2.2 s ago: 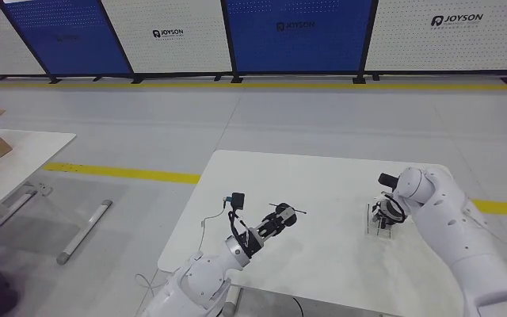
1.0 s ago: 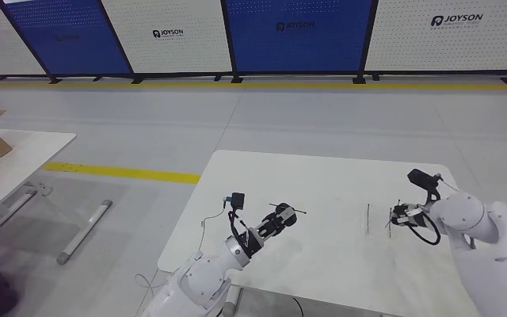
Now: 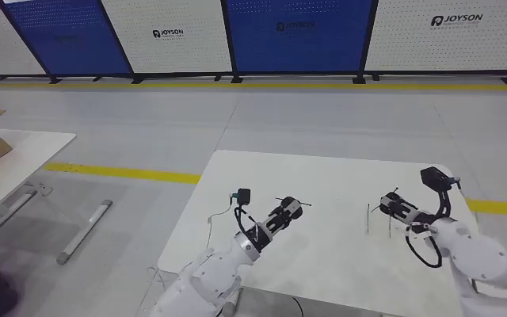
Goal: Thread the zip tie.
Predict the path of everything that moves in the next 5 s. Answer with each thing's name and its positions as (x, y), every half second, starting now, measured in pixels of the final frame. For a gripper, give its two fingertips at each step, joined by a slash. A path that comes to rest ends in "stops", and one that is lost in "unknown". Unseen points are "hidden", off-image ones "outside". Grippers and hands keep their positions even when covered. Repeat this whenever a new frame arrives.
black zip tie: (293, 201) (298, 198) (300, 198) (302, 197) (303, 197) (303, 197) (303, 197) (303, 197) (297, 189) stops
black zip tie: (384, 200) (379, 199) (371, 198) (363, 196) (360, 196) (360, 196) (360, 194) (353, 186) (342, 186) (340, 186) (332, 184)
robot's left gripper: (300, 200)/(300, 200) (304, 196)/(304, 196) (307, 196)/(308, 196) (309, 196)/(309, 196) (309, 196)/(309, 196) (309, 196)/(309, 196) (309, 196)/(309, 196) (309, 196)/(309, 196) (305, 190)/(305, 190) (301, 186)/(301, 186) (301, 186)/(301, 186)
robot's right gripper: (380, 199)/(380, 199) (374, 198)/(375, 198) (357, 190)/(357, 190) (355, 194)/(355, 195) (355, 194)/(355, 195) (355, 194)/(355, 195) (355, 193)/(355, 193) (347, 182)/(347, 182) (341, 183)/(342, 183) (335, 183)/(336, 183) (328, 181)/(328, 181)

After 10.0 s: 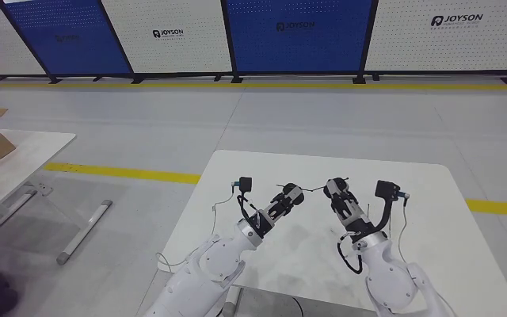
black zip tie: (330, 184) (335, 184) (339, 184) (342, 185) (342, 185) (335, 184) (330, 183) stops
robot's right gripper: (327, 180)/(328, 180) (325, 182)/(325, 182) (322, 182)/(322, 182) (339, 180)/(339, 180) (339, 180)/(339, 180) (329, 180)/(329, 180) stops

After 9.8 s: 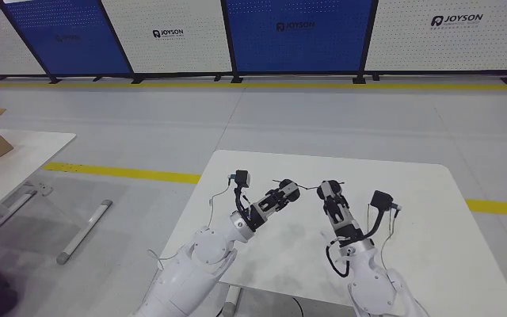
black zip tie: (326, 186) (326, 189) (326, 193) (323, 192) (320, 192) stops
blue spray can: hidden hidden hidden hidden hidden hidden (9, 147) (16, 155) (22, 156) stops
robot's right gripper: (322, 181)/(323, 181) (319, 181)/(325, 184) (316, 186)/(321, 187) (315, 185)/(315, 186) (308, 185)/(308, 185) (308, 186)/(308, 186) (314, 185)/(314, 185) (314, 187)/(314, 187) (315, 186)/(315, 186) (313, 186)/(313, 186) (311, 188)/(311, 188)

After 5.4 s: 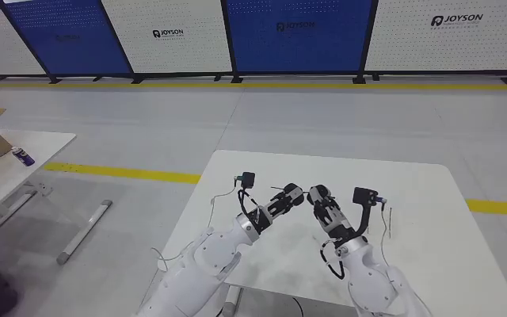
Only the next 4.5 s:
black zip tie: (289, 189) (288, 188) (289, 189) (289, 189) (290, 190) (290, 189) (293, 187) (294, 187) (291, 183) (287, 178)
black zip tie: (317, 194) (315, 190) (315, 190) (316, 191) (316, 191) (317, 192) (320, 191) (321, 191) (317, 185) (314, 177)
robot's left gripper: (302, 188)/(302, 188) (301, 186)/(301, 186) (299, 183)/(299, 183) (300, 186)/(300, 186) (303, 188)/(303, 188) (297, 189)/(306, 186) (297, 186)/(303, 184) (300, 185)/(300, 185) (296, 182)/(296, 182) (292, 175)/(292, 174)
robot's right gripper: (310, 188)/(310, 188) (309, 188)/(310, 188) (308, 188)/(320, 191) (315, 188)/(315, 188) (313, 189)/(313, 189) (313, 190)/(314, 190) (319, 188)/(320, 188) (318, 189)/(318, 189) (311, 189)/(323, 192) (314, 194)/(342, 202)

